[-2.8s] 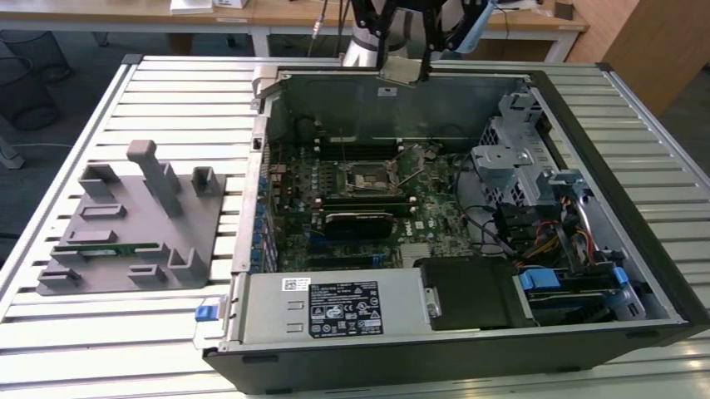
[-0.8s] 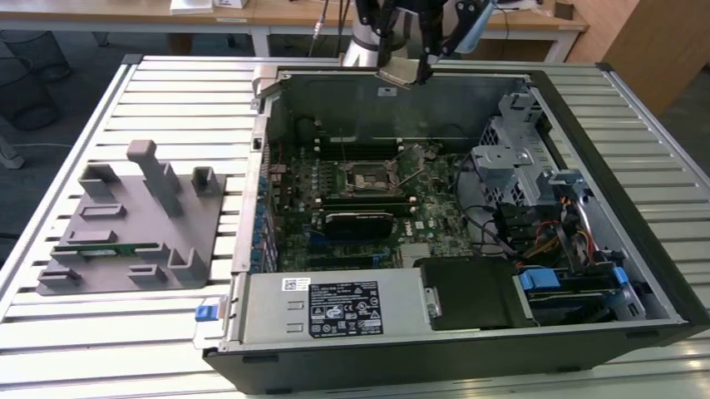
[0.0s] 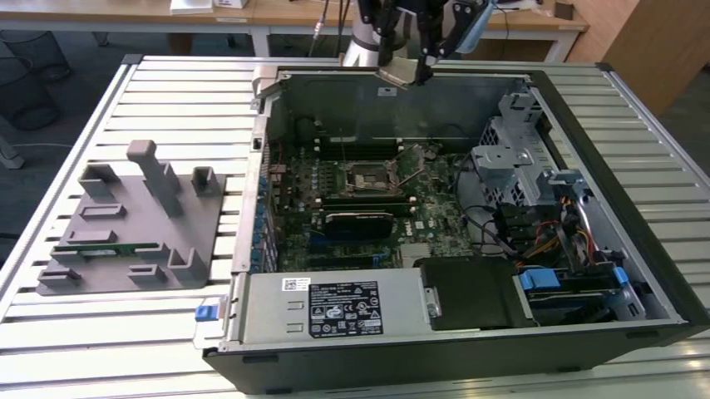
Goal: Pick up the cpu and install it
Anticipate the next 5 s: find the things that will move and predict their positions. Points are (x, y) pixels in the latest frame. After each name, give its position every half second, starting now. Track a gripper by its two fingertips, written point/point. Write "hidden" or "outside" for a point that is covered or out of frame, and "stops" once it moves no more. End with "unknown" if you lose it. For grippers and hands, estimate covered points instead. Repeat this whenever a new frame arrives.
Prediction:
gripper: (416, 92)/(386, 78) (415, 93)/(386, 77) (414, 94)/(387, 78) (413, 96)/(388, 78) (412, 97)/(389, 79) (411, 99)/(390, 79) (410, 100)/(391, 80) (409, 101)/(393, 81) stops

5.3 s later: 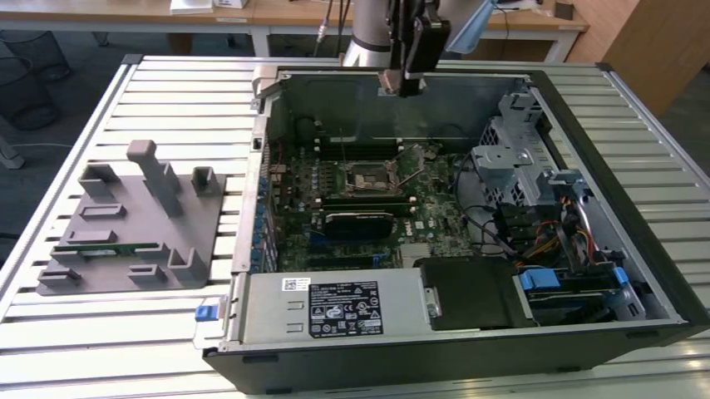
silver square CPU: (402, 82) (402, 83) (402, 85) (402, 89) (400, 93) (399, 97) (398, 100) (397, 103) (396, 106) (395, 109) (393, 112)
gripper: (404, 105)/(396, 84) (403, 106)/(397, 84) (402, 107)/(397, 86) (402, 111)/(396, 90) (401, 115)/(396, 93) (400, 118)/(395, 97) (398, 123)/(393, 101) (398, 126)/(393, 105) (397, 127)/(393, 105) (396, 130)/(391, 108) (394, 133)/(389, 112)

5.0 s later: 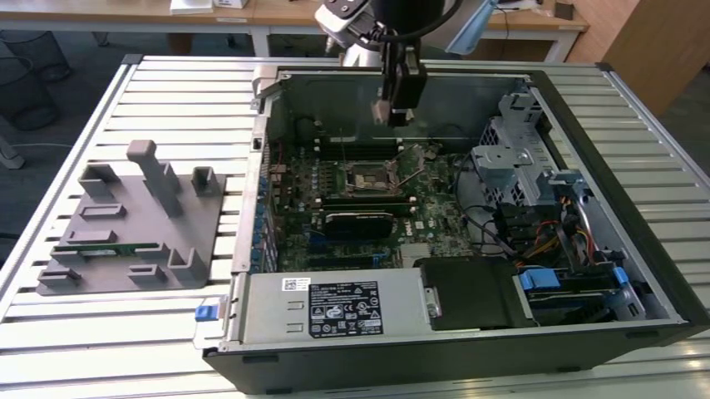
silver square CPU: (393, 112) (390, 117) (387, 120) (385, 123) (385, 124) (384, 125) (384, 126) (384, 131) (384, 134) stops
gripper: (394, 133)/(389, 112) (390, 137)/(386, 115) (387, 140)/(383, 119) (386, 142)/(381, 121) (385, 143)/(381, 122) (385, 144)/(381, 123) (384, 146)/(380, 125) (384, 149)/(380, 128) (383, 152)/(379, 131) (382, 155)/(378, 135) (382, 158)/(377, 137)

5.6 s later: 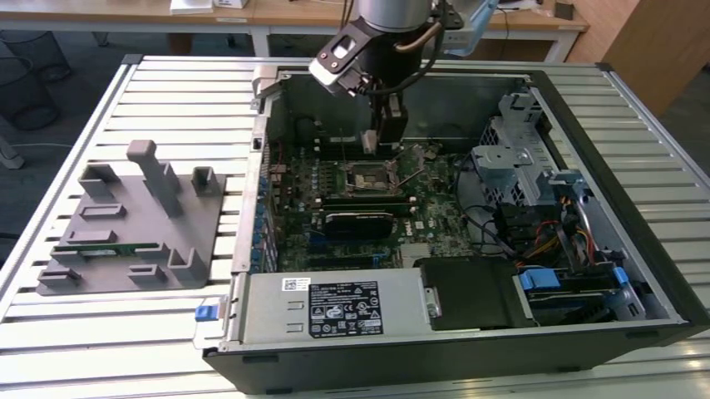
silver square CPU: (382, 142) (381, 144) (380, 146) (380, 147) (379, 150) (378, 152) (378, 155) (377, 158) (375, 161) stops
gripper: (381, 160)/(377, 140) (381, 162)/(377, 142) (381, 164)/(377, 144) (380, 165)/(376, 145) (379, 167)/(376, 147) (379, 170)/(375, 150) (378, 173)/(374, 153) (376, 176)/(373, 156) (375, 178)/(371, 158) stops

